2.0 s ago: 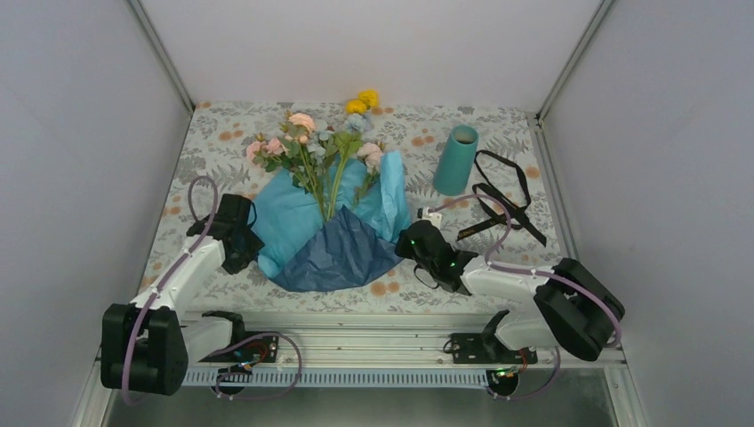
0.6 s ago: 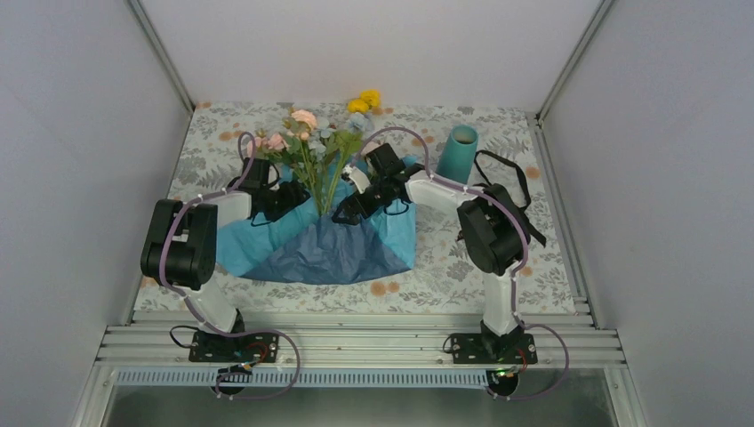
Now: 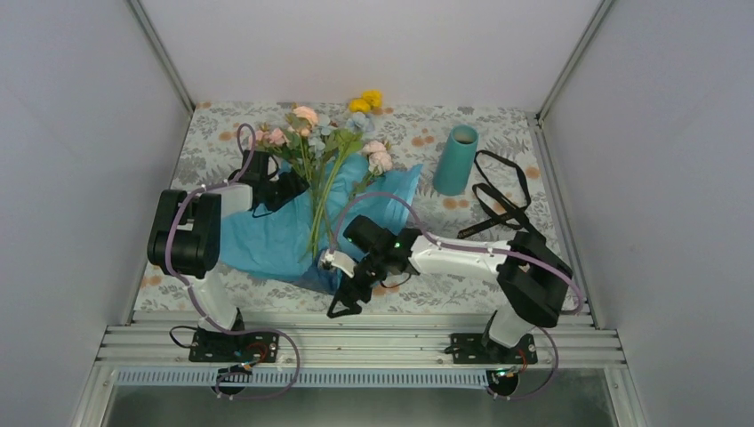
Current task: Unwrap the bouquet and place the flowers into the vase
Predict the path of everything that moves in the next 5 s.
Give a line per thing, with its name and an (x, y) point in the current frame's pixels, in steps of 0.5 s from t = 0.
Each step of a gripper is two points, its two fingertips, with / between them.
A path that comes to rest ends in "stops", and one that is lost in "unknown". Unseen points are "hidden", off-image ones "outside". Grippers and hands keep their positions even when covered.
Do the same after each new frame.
blue wrapping paper: (316, 228) (308, 230) (327, 254) (331, 254) stops
pale pink flower stem: (369, 173) (369, 173) (369, 173) (369, 173) (369, 173) (369, 173) (369, 173) (369, 172) (369, 170) (407, 124) (449, 75)
robot's left gripper: (290, 198)/(308, 186) (289, 205)/(310, 194) (318, 254)/(340, 249) (306, 250)/(329, 245) (298, 222)/(328, 221) (270, 189)/(310, 192) (261, 191)/(301, 196) stops
robot's right gripper: (330, 314)/(335, 292) (331, 286)/(341, 260) (361, 211)/(362, 211) (407, 230)/(409, 230) (380, 200)/(394, 202) (356, 203)/(365, 210) (344, 194)/(351, 204) (342, 192)/(347, 198) (347, 193)/(349, 194) (358, 141)/(360, 142) (424, 87)/(427, 87)

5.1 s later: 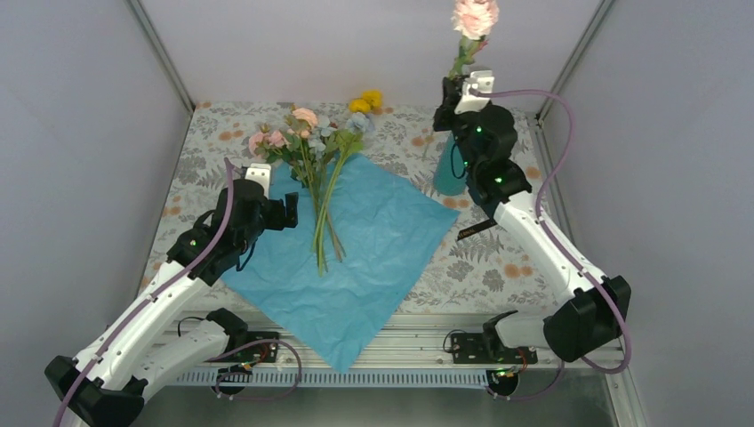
pale pink flower stem: (461, 61) (482, 58) (494, 60) (474, 77) stops
rust orange flower stem: (324, 186) (324, 186) (324, 186) (324, 186) (324, 186) (324, 186) (324, 188) (333, 186) (362, 152) (412, 97) (467, 58)
robot's right gripper: (446, 79)/(449, 79) (497, 46)/(500, 45) (480, 80)/(483, 80) (472, 95)/(491, 98) (399, 134)/(416, 139) (325, 171)/(338, 170) (322, 181)/(330, 180) (328, 182)/(329, 181) (361, 159)/(362, 159) (398, 120)/(399, 119) (468, 75)/(470, 75)

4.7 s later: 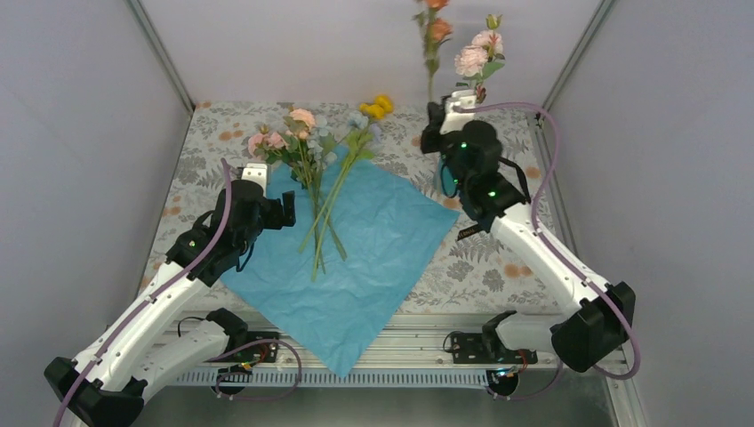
rust orange flower stem: (432, 78) (482, 49) (480, 42) (465, 72) (439, 96) stops
light blue flower stem: (339, 177) (339, 177) (339, 177) (339, 177) (339, 177) (339, 177) (338, 178) (337, 180) (337, 180) (346, 165) (356, 147)
robot's right gripper: (429, 104)/(431, 104) (478, 59)/(480, 59) (479, 38)/(480, 38) (462, 94)/(467, 93) (445, 102)/(460, 106) (362, 165)/(373, 169) (332, 191)/(342, 195) (331, 192)/(333, 193) (332, 190)/(334, 191) (334, 186)/(337, 187) (343, 176)/(345, 176)

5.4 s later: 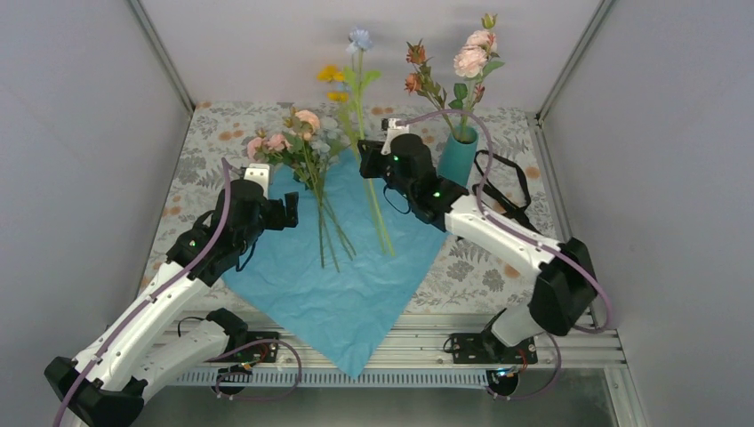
light blue flower stem: (365, 132) (406, 99) (447, 65) (464, 50) (460, 57) (456, 68) (452, 77) stops
yellow flower stem: (356, 149) (356, 159) (356, 168) stops
robot's right gripper: (359, 143)/(361, 143) (399, 100)/(402, 99) (442, 59)/(445, 58) (462, 36)/(464, 35) (455, 49)/(458, 48) (467, 62)/(473, 61) (443, 99)/(453, 98) (376, 157)/(388, 155) (356, 173)/(368, 171) (351, 172)/(361, 170) (357, 175)/(359, 174)

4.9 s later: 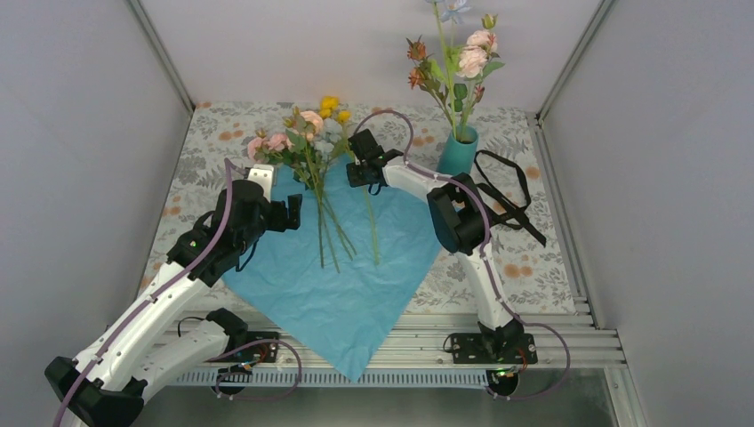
yellow flower stem: (356, 169) (363, 144) (388, 95) (447, 69) (467, 59) (474, 51) (464, 65) (458, 70) stops
robot's right gripper: (357, 175)/(358, 174) (363, 155)/(365, 155) (384, 109)/(386, 108) (442, 61)/(445, 61) (485, 28)/(489, 28) (477, 35)/(480, 34) (464, 76)/(469, 75) (460, 94)/(474, 94) (403, 131)/(420, 130) (334, 173)/(347, 171) (312, 192)/(323, 189)

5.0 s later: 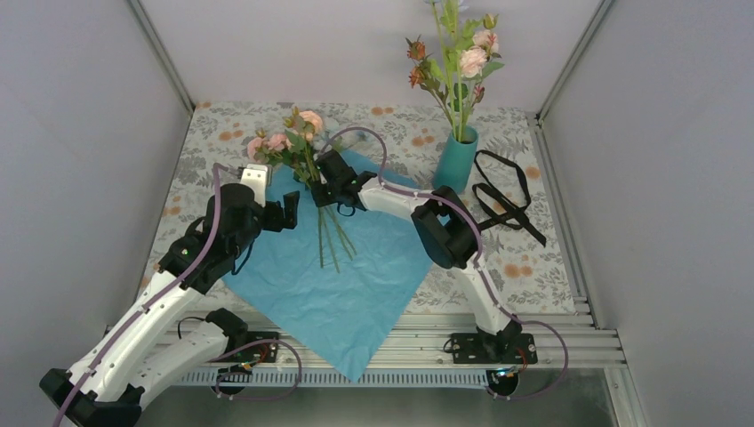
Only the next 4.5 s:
peach rose stem: (315, 173) (318, 161) (322, 149) (375, 112) (442, 69) (482, 38) (486, 36) (477, 56) (480, 76) (462, 89)
robot's right gripper: (313, 193)/(323, 190) (320, 192)/(322, 192) (325, 177)/(327, 176) (368, 128)/(370, 128) (448, 77)/(450, 77) (483, 50)/(486, 49) (480, 44)/(483, 43) (471, 80)/(475, 80) (464, 91)/(484, 92) (420, 126)/(441, 127)

